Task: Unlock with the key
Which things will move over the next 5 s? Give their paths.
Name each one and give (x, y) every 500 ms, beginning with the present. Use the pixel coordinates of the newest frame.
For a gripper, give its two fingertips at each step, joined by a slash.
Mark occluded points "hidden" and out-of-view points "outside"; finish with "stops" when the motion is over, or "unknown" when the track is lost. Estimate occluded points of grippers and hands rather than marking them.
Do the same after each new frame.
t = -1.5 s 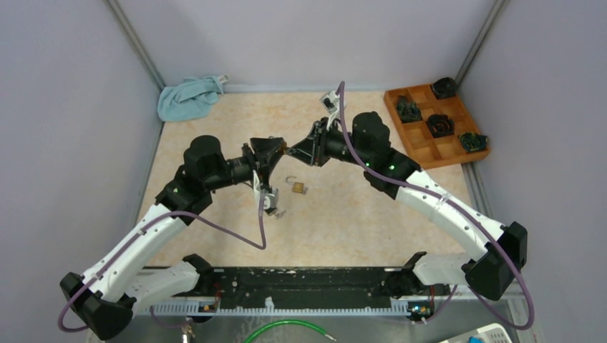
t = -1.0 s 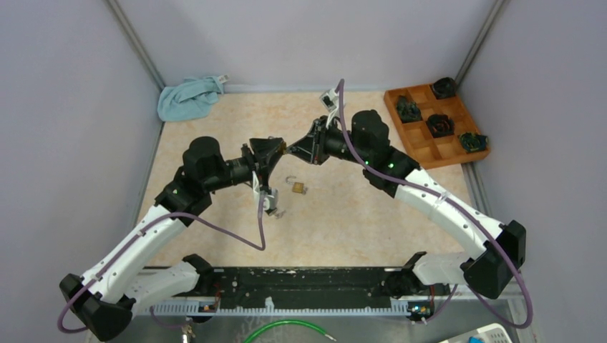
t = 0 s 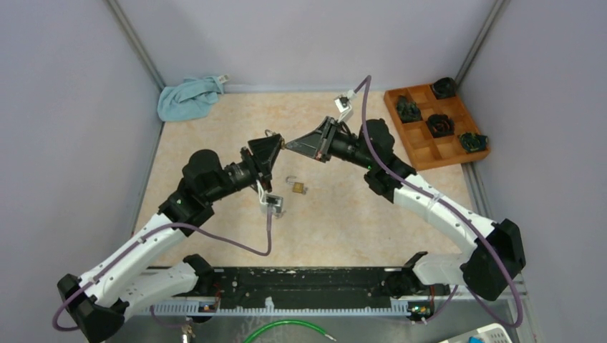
brass padlock: (276, 139) (278, 137) (280, 137) (284, 139) (288, 134) (290, 137) (300, 140) (305, 159) (296, 179) (290, 183) (289, 180)
small silver key: (287, 146) (289, 144) (291, 145) (296, 147) (300, 142) (301, 144) hidden hidden hidden hidden hidden
robot's left gripper: (282, 138)/(282, 146) (285, 137)/(286, 143) (286, 138)/(286, 141) (291, 141)/(291, 145) (293, 131)/(294, 139) (295, 136)/(295, 146) (294, 133)/(295, 150) (280, 149)/(282, 176) (284, 182)/(283, 203) (287, 188)/(287, 193) (287, 180)/(287, 181)
robot's right gripper: (286, 145)/(286, 145) (291, 144)/(291, 145) (291, 144)/(291, 144) (300, 139)/(298, 147) (303, 147)/(313, 137) (290, 147)/(301, 136) (289, 142)/(291, 140) (313, 164)/(314, 162) (300, 182)/(301, 179) (293, 189)/(293, 186) (296, 181)/(297, 178)

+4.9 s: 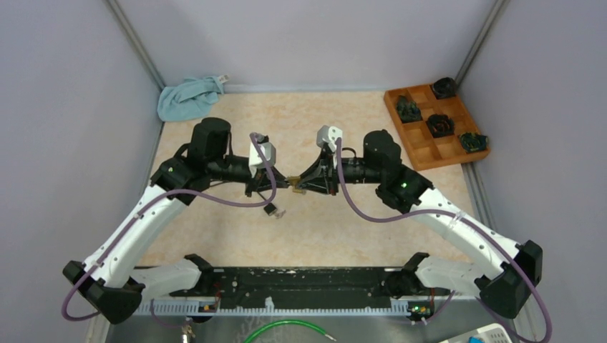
brass padlock: (289, 181) (289, 174) (289, 166) stops
robot's left gripper: (287, 182)/(287, 182) (287, 172)/(287, 173) (284, 151)/(289, 184) (289, 152)/(295, 172) (293, 163)/(294, 175) (291, 165)/(292, 175) (291, 163)/(292, 172) stops
robot's right gripper: (296, 182)/(296, 179) (298, 174)/(298, 171) (294, 167)/(294, 165) (292, 168)/(292, 166) (291, 174)/(292, 172) (301, 160)/(304, 156) (303, 167)/(305, 164) (303, 169)/(304, 168) (302, 169)/(303, 168) (300, 170)/(300, 170) (298, 173)/(298, 173)

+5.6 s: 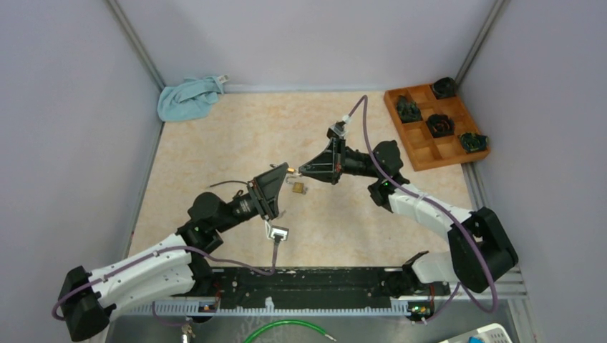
brass padlock: (284, 169) (285, 170) (285, 160) (285, 168) (285, 166) (289, 168) (299, 170) (296, 181) (289, 188) (287, 188) (290, 180)
robot's left gripper: (289, 166)/(289, 167) (290, 165)/(291, 168) (287, 152)/(290, 162) (289, 160)/(291, 171) (288, 159)/(290, 170) (285, 151)/(291, 179) (280, 152)/(287, 185) (287, 176)/(287, 201) (288, 191)/(288, 198) (286, 190)/(286, 190) (284, 178)/(284, 181)
robot's right gripper: (298, 170)/(298, 170) (303, 156)/(303, 162) (302, 164)/(308, 154) (288, 171)/(296, 156) (282, 171)/(288, 161) (289, 169)/(290, 167) (304, 174)/(305, 171) (298, 183)/(299, 181) (291, 191)/(291, 189) (291, 189)/(291, 187) (292, 181)/(293, 179)

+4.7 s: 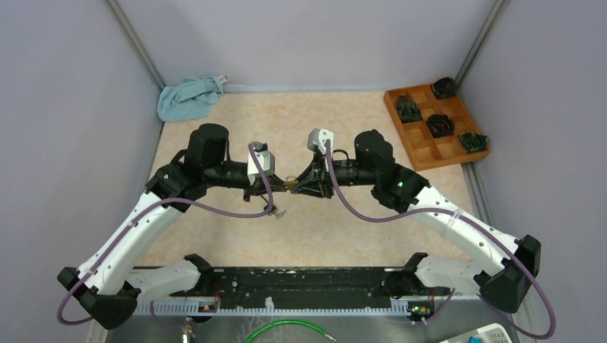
brass padlock: (287, 186) (292, 174) (285, 174) stops
robot's left gripper: (285, 185)/(285, 185) (267, 156)/(274, 190) (276, 157)/(283, 186) (284, 161)/(288, 182) (286, 167)/(288, 180) (287, 169)/(288, 181) (286, 170)/(287, 181) (288, 165)/(289, 172) stops
robot's right gripper: (292, 186)/(292, 184) (294, 176)/(294, 174) (286, 177)/(286, 175) (284, 177)/(284, 175) (282, 178)/(283, 176) (280, 181)/(281, 176) (307, 165)/(310, 157) (303, 171)/(307, 164) (300, 170)/(302, 167) (297, 177)/(298, 175) (296, 178)/(297, 176)

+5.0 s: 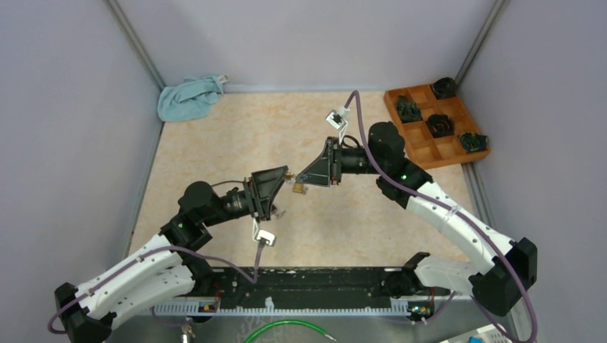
brass padlock: (281, 176) (282, 177) (281, 176) (279, 173) (276, 172) (274, 167) (273, 160) (275, 164) (278, 173) (281, 186) (281, 188)
small silver key: (294, 177) (295, 177) (293, 176) (292, 174) (289, 173) (287, 167) (286, 159) (289, 162) (294, 171) (297, 186) (296, 188)
robot's left gripper: (288, 169)/(288, 173) (288, 170)/(288, 174) (288, 170)/(288, 173) (286, 168)/(287, 170) (284, 168)/(285, 168) (280, 166)/(280, 166) (280, 159)/(281, 161) (278, 145)/(283, 157) (286, 162)/(288, 177) (291, 178)/(291, 193) (291, 180)/(290, 195)
robot's right gripper: (296, 178)/(297, 176) (298, 175)/(299, 174) (297, 173)/(297, 173) (294, 171)/(294, 171) (291, 170)/(291, 170) (285, 166)/(285, 166) (290, 160)/(291, 168) (297, 160)/(302, 154) (303, 168)/(309, 148) (304, 187)/(304, 169) (297, 198)/(295, 183)

